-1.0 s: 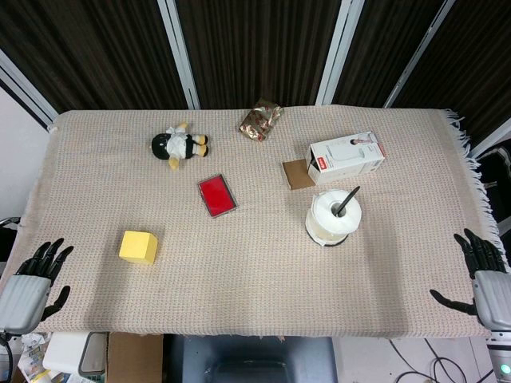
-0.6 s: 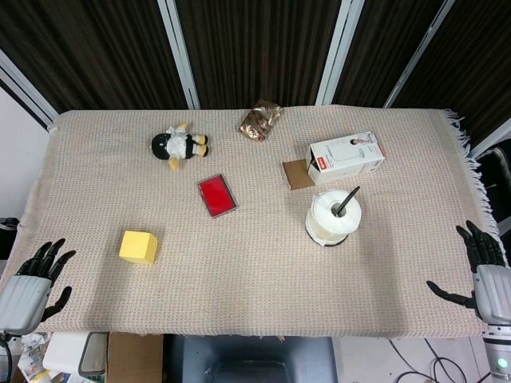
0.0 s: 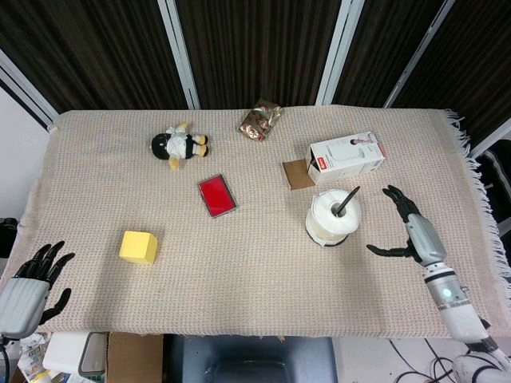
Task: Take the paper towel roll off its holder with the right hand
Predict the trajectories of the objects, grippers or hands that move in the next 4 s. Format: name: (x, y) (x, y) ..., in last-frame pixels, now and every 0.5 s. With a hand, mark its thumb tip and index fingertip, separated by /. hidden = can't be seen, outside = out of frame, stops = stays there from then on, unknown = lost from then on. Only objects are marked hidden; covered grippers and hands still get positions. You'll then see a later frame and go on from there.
white paper towel roll: (333, 217) (332, 217) (327, 216) (324, 216) (335, 208) (368, 210) (413, 253) (396, 263) (401, 264)
black wire roll holder: (331, 219) (330, 219) (325, 219) (324, 218) (319, 219) (313, 220) stops
right robot hand: (367, 246)/(383, 190) (334, 240)/(346, 189) (318, 236)/(330, 186) (314, 228)/(324, 189) (324, 223)/(335, 179) (355, 233)/(370, 177) (400, 274)/(409, 223) (387, 279)/(393, 236) (414, 289)/(428, 234)

